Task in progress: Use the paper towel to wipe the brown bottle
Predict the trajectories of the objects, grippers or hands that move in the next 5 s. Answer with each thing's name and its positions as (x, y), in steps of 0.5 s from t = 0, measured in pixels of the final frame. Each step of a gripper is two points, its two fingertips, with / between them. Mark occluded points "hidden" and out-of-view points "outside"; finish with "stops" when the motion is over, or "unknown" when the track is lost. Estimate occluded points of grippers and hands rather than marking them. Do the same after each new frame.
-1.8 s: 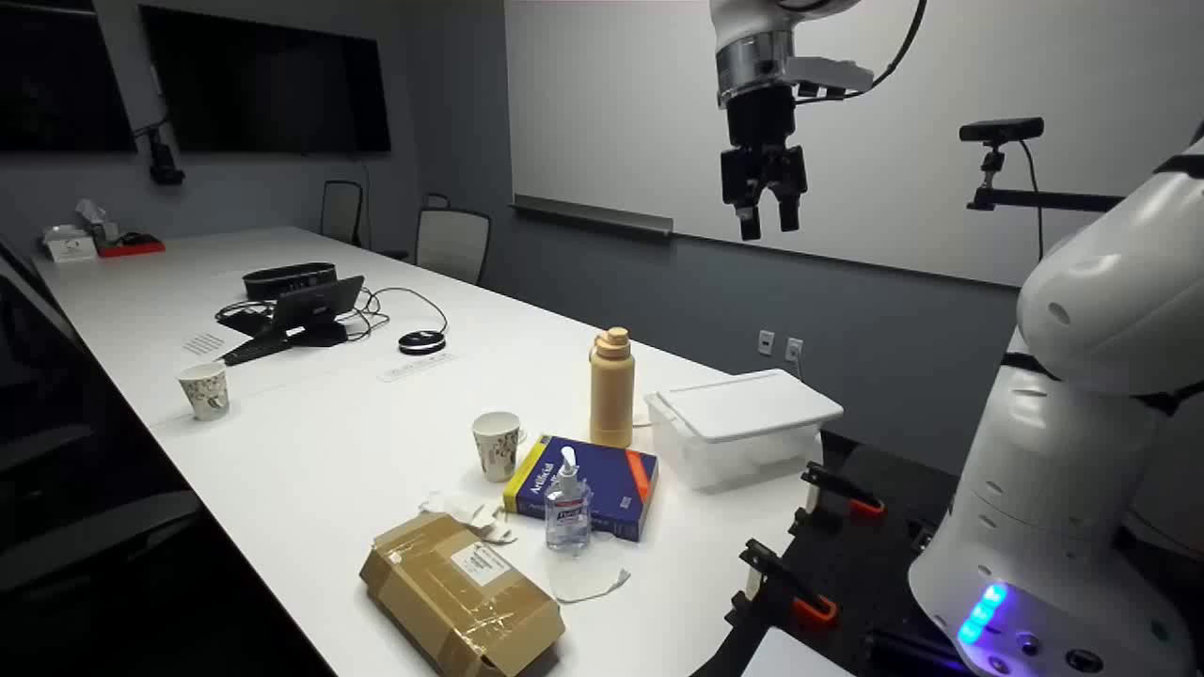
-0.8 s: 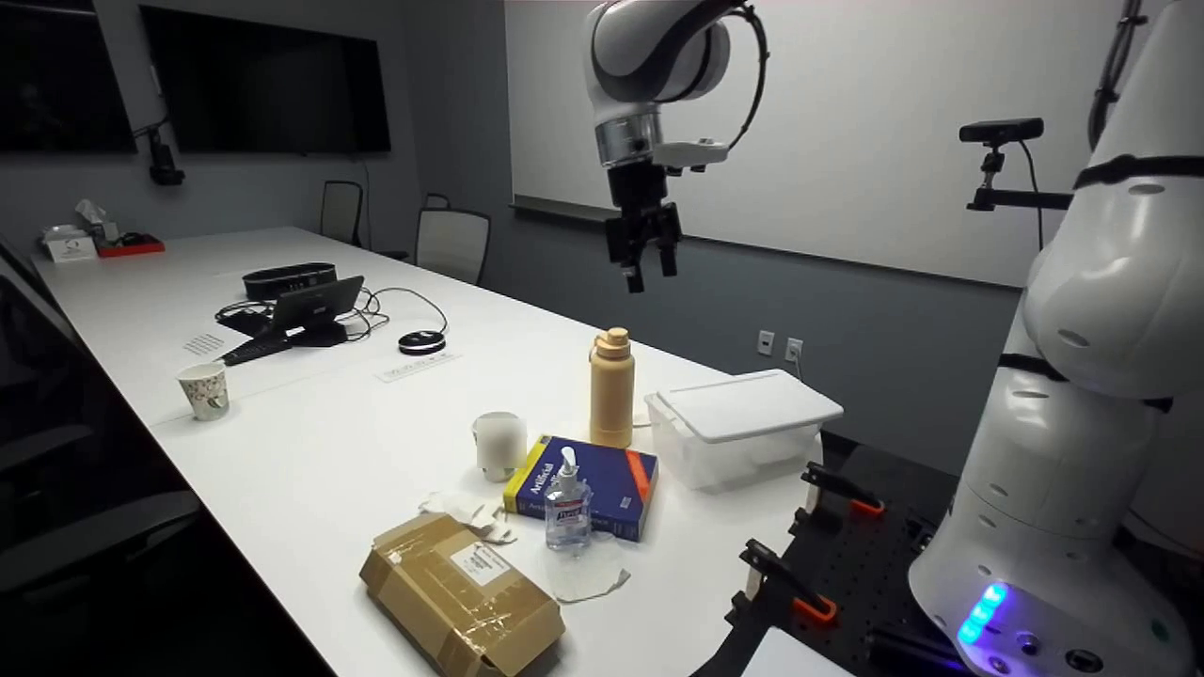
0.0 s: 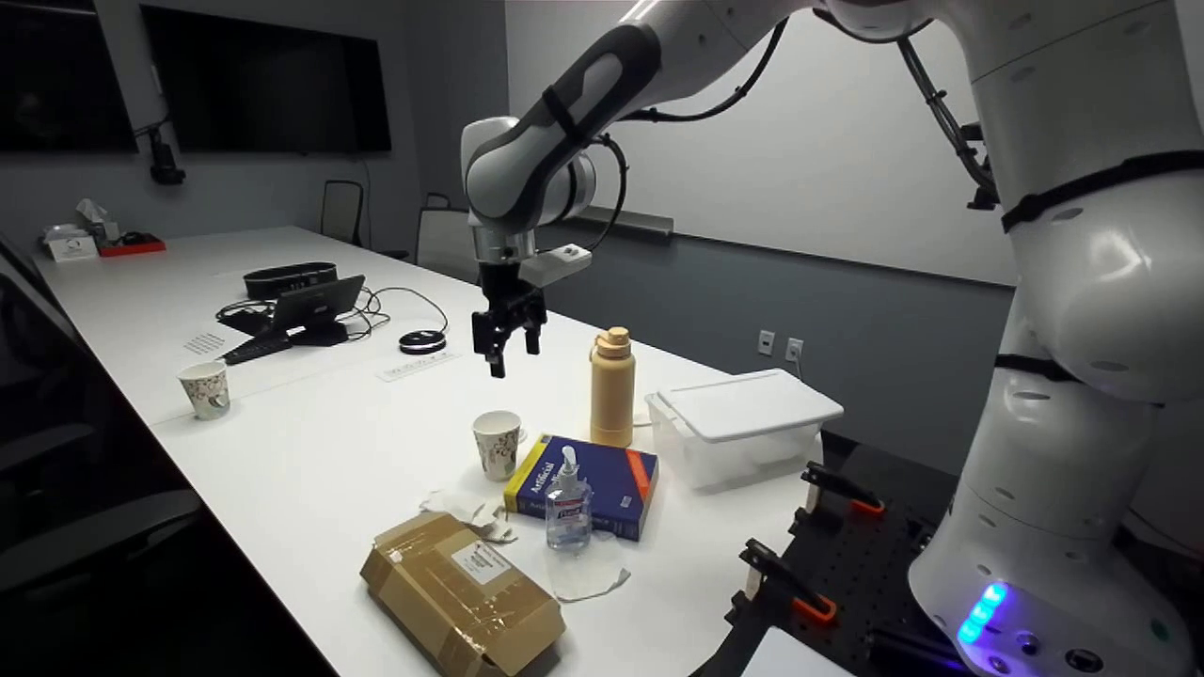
white paper towel: (470, 515) (470, 515) (470, 515) (470, 515) (470, 515) (470, 515) (471, 514) (471, 504) (470, 474) (494, 371) (577, 314)
gripper: (530, 354)/(499, 376) (510, 400)/(478, 424) (511, 441)/(481, 467) (496, 459)/(466, 487) (489, 482)/(458, 511) (488, 493)/(458, 522) (485, 505)/(466, 524) (476, 513)/(473, 515) (471, 499)/(469, 500) (492, 383)/(491, 384) (585, 317)/(583, 318)

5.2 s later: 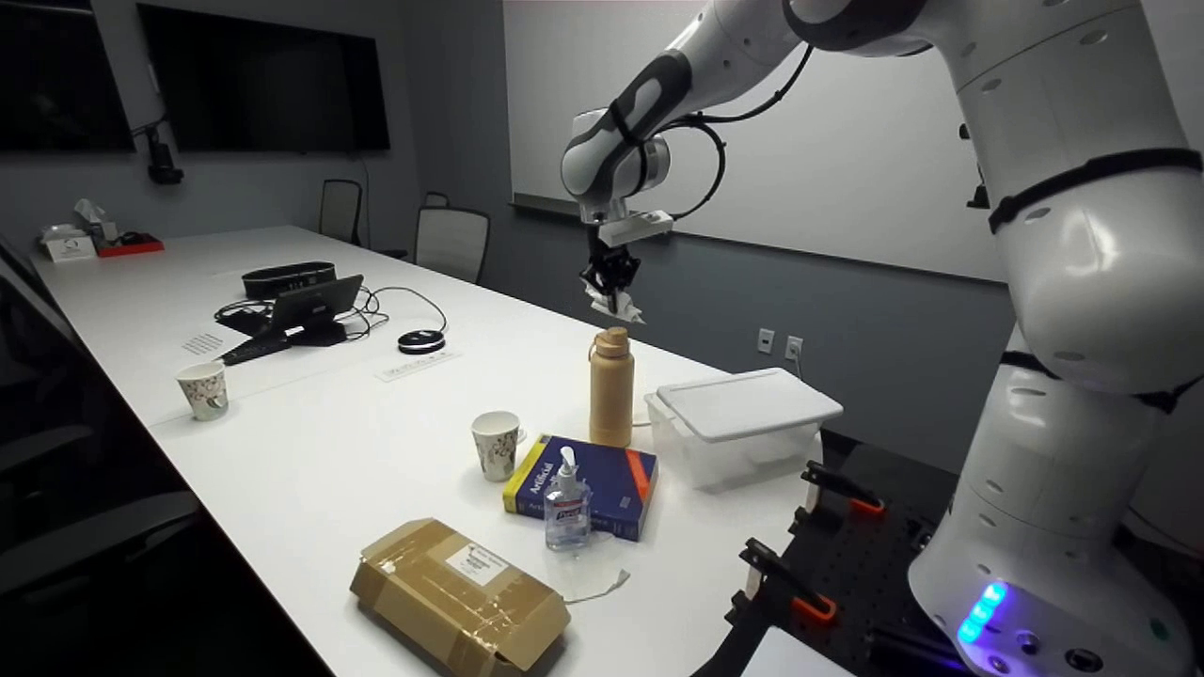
white paper towel: (613, 303) (634, 317) (626, 322) (616, 326) stops
gripper: (615, 310)/(612, 311) (635, 319)/(633, 320) (636, 333)/(634, 334) (612, 338)/(610, 339) (607, 333)/(605, 334) (605, 324)/(603, 325) (612, 321)/(610, 322) (615, 328)/(613, 328) (624, 336)/(621, 336) (610, 337)/(608, 336) (605, 333)/(602, 333)

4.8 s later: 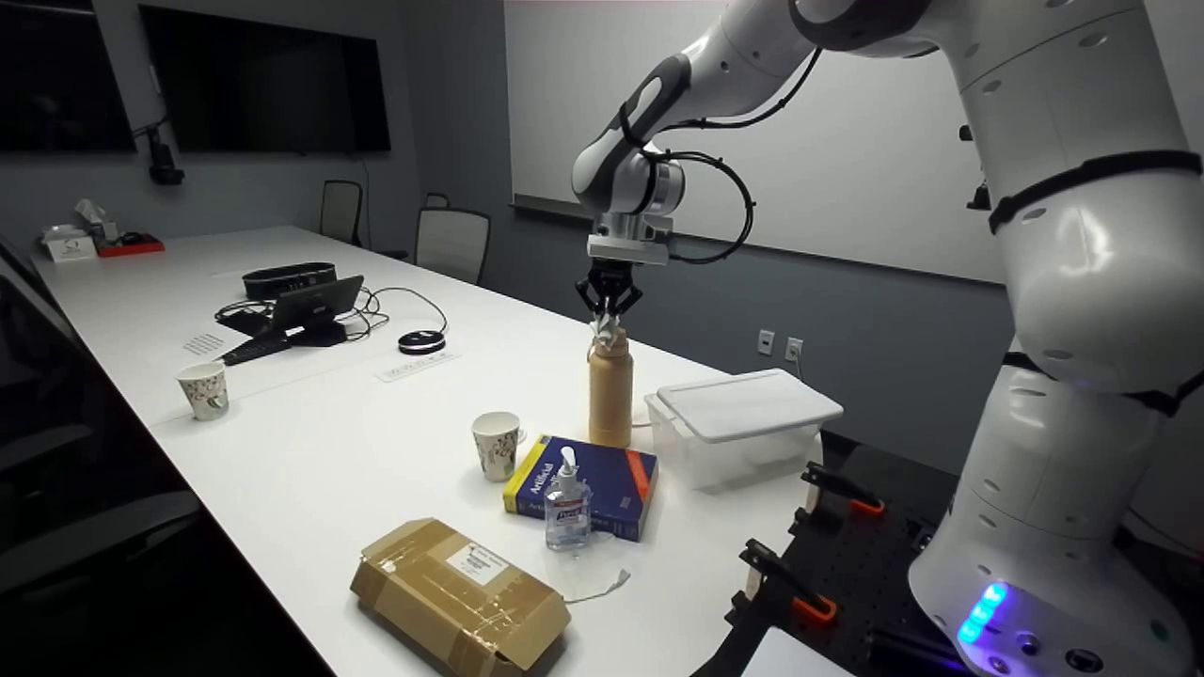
white paper towel: (606, 329) (613, 331) (626, 327) (632, 329) (628, 329) (623, 329) (620, 328) (626, 325) (630, 323) (631, 330) (632, 337)
gripper: (604, 333)/(602, 333) (614, 334)/(611, 334) (627, 332)/(625, 332) (632, 336)/(630, 336) (611, 338)/(609, 338) (608, 333)/(605, 333) (619, 330)/(616, 330) (622, 333)/(619, 333) (634, 324)/(632, 324) (653, 334)/(650, 334) (635, 348)/(632, 348)

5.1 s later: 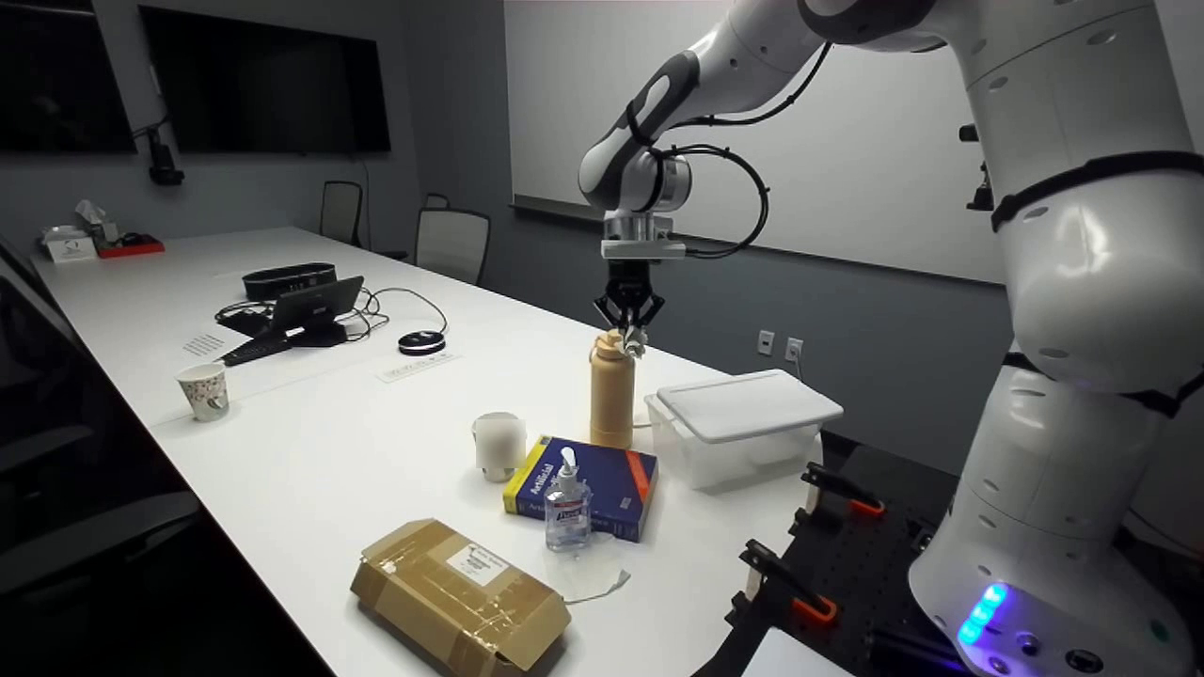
white paper towel: (632, 338) (620, 335) (608, 331) (609, 329) (616, 324) (622, 325) (613, 329) (602, 333) (605, 333) (600, 324) (586, 320)
gripper: (631, 349)/(628, 349) (615, 347)/(612, 347) (606, 339)/(604, 338) (606, 332)/(603, 332) (616, 328)/(613, 328) (624, 327)/(622, 328) (615, 332)/(613, 332) (603, 338)/(600, 338) (604, 337)/(601, 337) (601, 330)/(598, 330) (601, 315)/(598, 316)

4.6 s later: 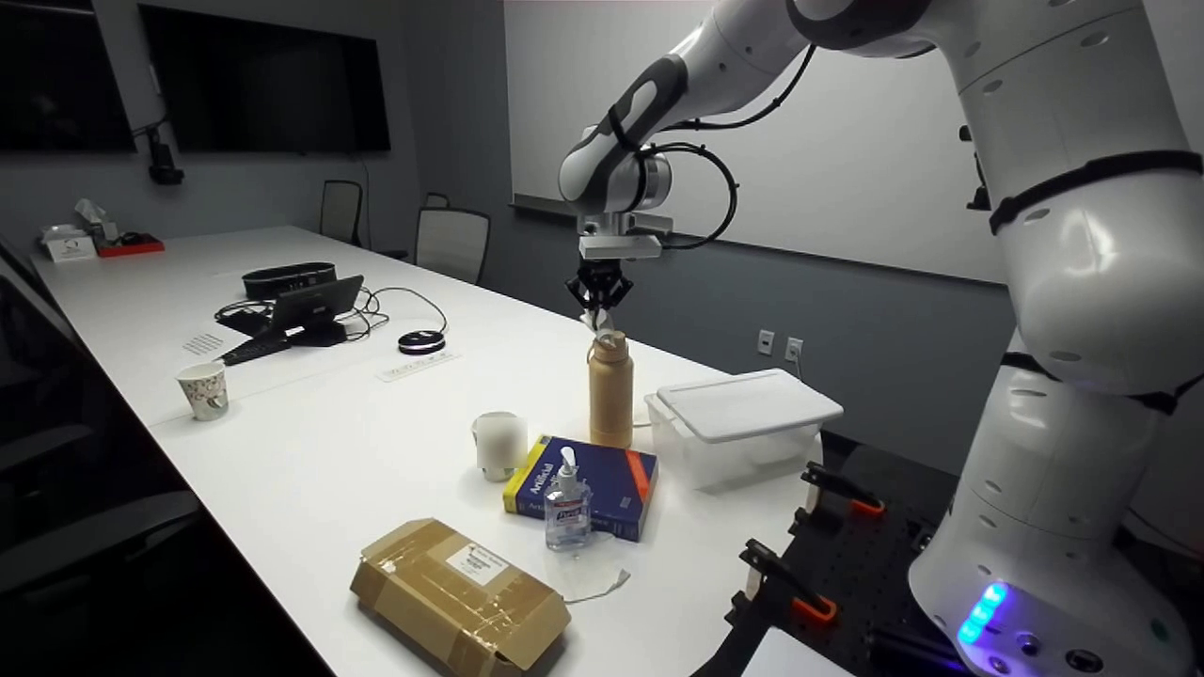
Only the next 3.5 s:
white paper towel: (598, 322) (582, 320) (567, 318) (530, 362) (500, 426) (480, 471) (480, 513) (483, 531)
gripper: (599, 327)/(597, 327) (602, 315)/(599, 316) (579, 319)/(577, 320) (530, 366)/(528, 367) (506, 434)/(504, 436) (489, 483)/(487, 484) (483, 482)/(467, 495) (483, 409)/(450, 429)

